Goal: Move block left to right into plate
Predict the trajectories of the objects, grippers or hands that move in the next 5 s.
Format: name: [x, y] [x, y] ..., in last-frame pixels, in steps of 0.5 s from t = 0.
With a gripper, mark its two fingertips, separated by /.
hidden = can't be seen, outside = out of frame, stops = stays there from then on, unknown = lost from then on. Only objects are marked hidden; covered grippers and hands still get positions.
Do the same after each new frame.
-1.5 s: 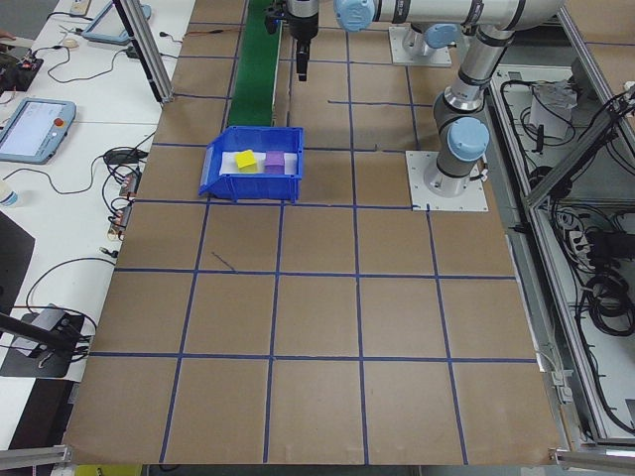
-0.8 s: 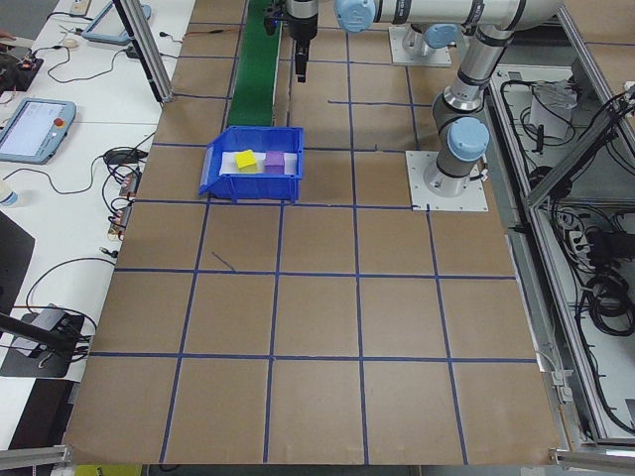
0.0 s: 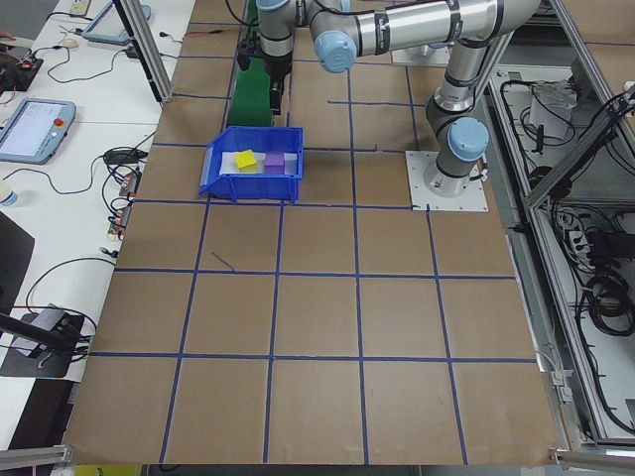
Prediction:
purple block: [275, 163] [275, 163] [275, 163] [275, 163] [275, 163] [265, 141] [252, 114] [247, 99] [249, 95] [246, 100] [244, 103]
robot's left gripper: [277, 112]/[280, 90] [255, 145]/[261, 123] [256, 155]/[262, 133] [269, 164]/[273, 142] [276, 166]/[279, 150] [275, 164]/[275, 162] [253, 134]/[253, 132] [256, 80]/[257, 78] [244, 99]/[255, 88] [239, 105]/[253, 90] [233, 104]/[246, 90]

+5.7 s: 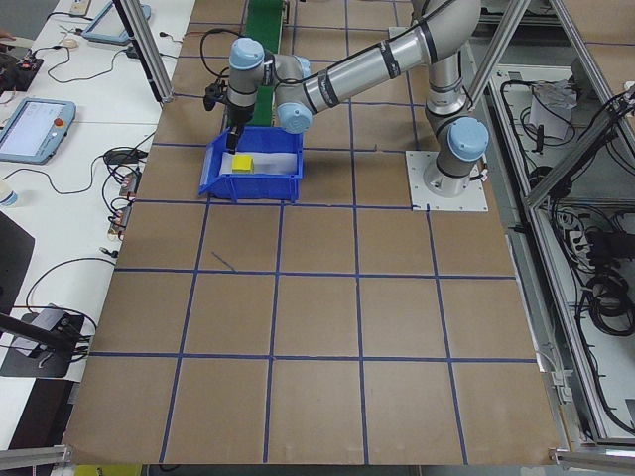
yellow block: [242, 165] [242, 164] [241, 163] [239, 145] [236, 110] [232, 74] [237, 79] [242, 86] [249, 89] [257, 85] [260, 81]
robot's left gripper: [232, 150]/[239, 131] [238, 166]/[245, 146] [242, 168]/[245, 161] [235, 159]/[237, 156] [228, 130]/[229, 127] [231, 73]/[233, 70] [238, 83]/[241, 79] [236, 97]/[248, 79] [240, 91]/[251, 72] [238, 88]/[249, 69] [227, 101]/[235, 81]

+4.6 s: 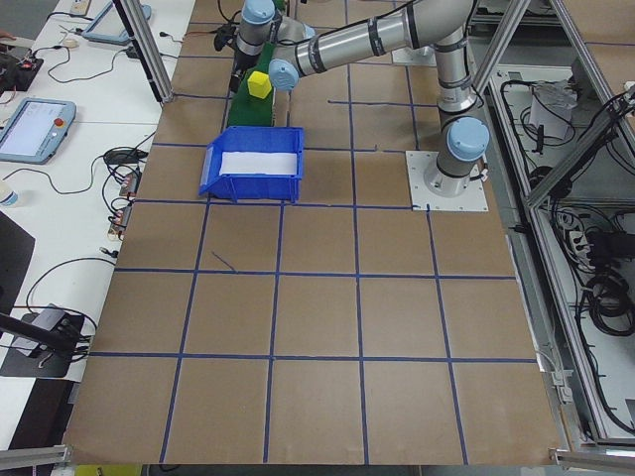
yellow block: [259, 84] [260, 80] [261, 75] [262, 69] [261, 62] [262, 57] [263, 52] [264, 47] [264, 43] [265, 40] [266, 35]
robot's left gripper: [234, 89]/[245, 70] [229, 103]/[236, 83] [245, 107]/[246, 106] [264, 96]/[264, 95] [275, 91]/[275, 89] [278, 90]/[278, 90] [284, 88]/[284, 88] [285, 89]/[285, 89] [285, 89]/[285, 89] [285, 88]/[285, 88] [284, 92]/[285, 82]
robot's right gripper: [303, 2]/outside [303, 2]/outside [303, 2]/outside [303, 2]/outside [302, 2]/outside outside outside outside outside [256, 7]/[256, 5] [257, 6]/[258, 4]

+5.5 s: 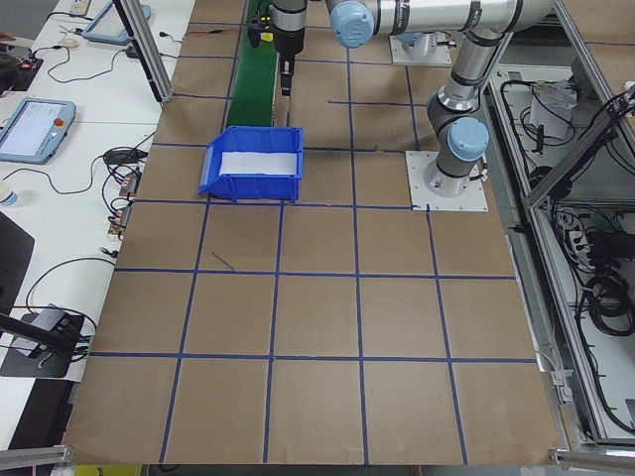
yellow block: [267, 31] [267, 25] [267, 19] [267, 14] [268, 11] [268, 8] [269, 5] [269, 4] [269, 3] [269, 3] hidden
robot's left gripper: [285, 95]/[288, 75] [286, 95]/[289, 74] [289, 89]/[292, 69] [295, 91]/[298, 70] [301, 89]/[301, 68] [309, 80]/[308, 61] [309, 84]/[307, 65] stops
robot's right gripper: outside outside outside outside outside outside outside [266, 1]/outside [265, 6]/[267, 5] [271, 3]/[272, 1] outside

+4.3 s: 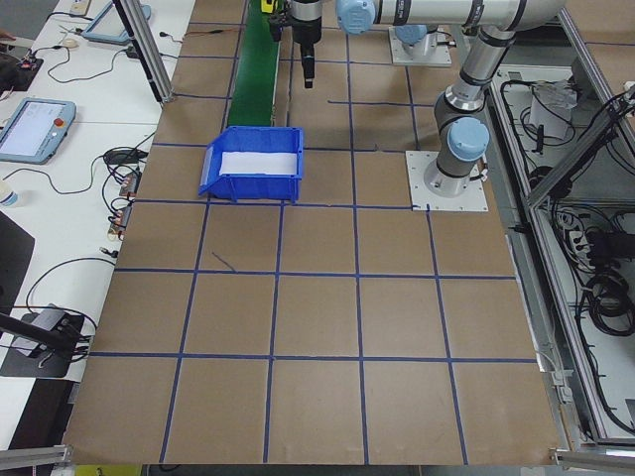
robot's right gripper: [268, 6]/[269, 5] outside outside outside outside outside outside outside outside outside outside

